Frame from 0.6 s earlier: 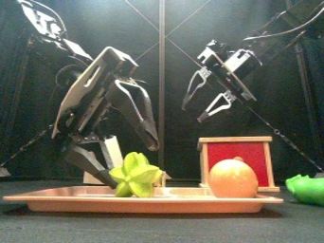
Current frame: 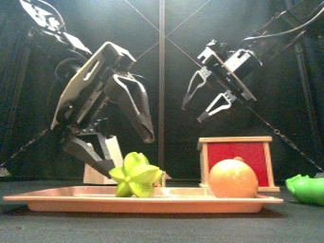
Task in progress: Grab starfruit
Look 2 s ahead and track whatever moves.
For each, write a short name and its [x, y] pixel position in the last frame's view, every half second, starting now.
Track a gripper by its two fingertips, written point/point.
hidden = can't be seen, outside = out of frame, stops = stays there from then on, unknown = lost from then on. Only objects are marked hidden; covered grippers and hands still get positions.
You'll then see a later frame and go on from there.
left gripper: [114, 179]/[150, 142] [106, 173]/[143, 146] [108, 179]/[148, 152] [111, 185]/[153, 156] [113, 189]/[156, 158]
right gripper: [183, 109]/[199, 121] [188, 110]/[204, 122] [192, 111]/[208, 123] [195, 112]/[211, 123] [196, 113]/[213, 124]

